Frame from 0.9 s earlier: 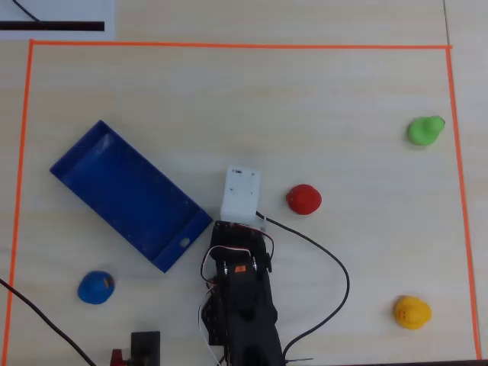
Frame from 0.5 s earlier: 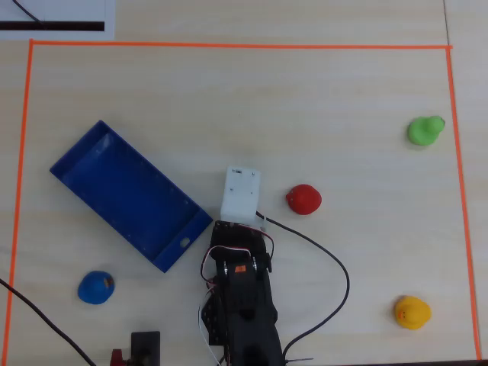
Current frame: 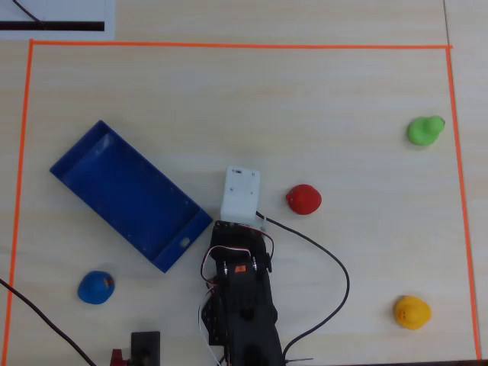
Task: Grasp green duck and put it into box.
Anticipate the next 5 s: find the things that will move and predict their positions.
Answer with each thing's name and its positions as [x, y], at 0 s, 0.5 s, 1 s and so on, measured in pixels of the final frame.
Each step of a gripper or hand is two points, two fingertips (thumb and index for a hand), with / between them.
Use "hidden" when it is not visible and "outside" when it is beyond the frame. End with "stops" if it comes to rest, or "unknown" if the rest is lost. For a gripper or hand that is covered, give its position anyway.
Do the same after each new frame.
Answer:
small black object: hidden hidden hidden hidden hidden hidden hidden [2, 212] [13, 210] [20, 205] [26, 205]
human hand: outside outside outside outside outside outside outside [2, 185]/[0, 180] [17, 183]/[5, 170] [25, 177]/[10, 164] [31, 178]/[17, 165]
gripper: [233, 226]/[233, 226] [233, 226]/[233, 226] [235, 226]/[235, 226] [282, 178]/[264, 168] [417, 128]/[394, 101] [478, 124]/[452, 88] [475, 126]/[451, 93] [464, 130]/[441, 99] [452, 135]/[430, 107] [448, 131]/[425, 104] [440, 132]/[420, 112]

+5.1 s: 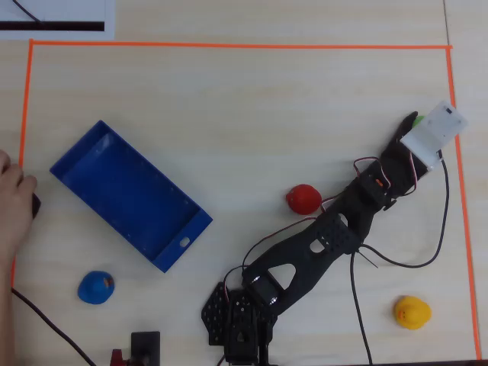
green duck: [425, 128] [424, 127] [273, 113] hidden hidden hidden [115, 181] [112, 178] stops
gripper: [441, 131]/[425, 114] [430, 127]/[425, 118] [278, 114]/[271, 106] [131, 202]/[120, 199] [96, 211]/[86, 210] [121, 185]/[112, 183] [137, 164]/[113, 159] [217, 126]/[217, 126] [233, 163]/[233, 163] [236, 222]/[236, 222] [241, 227]/[238, 227]

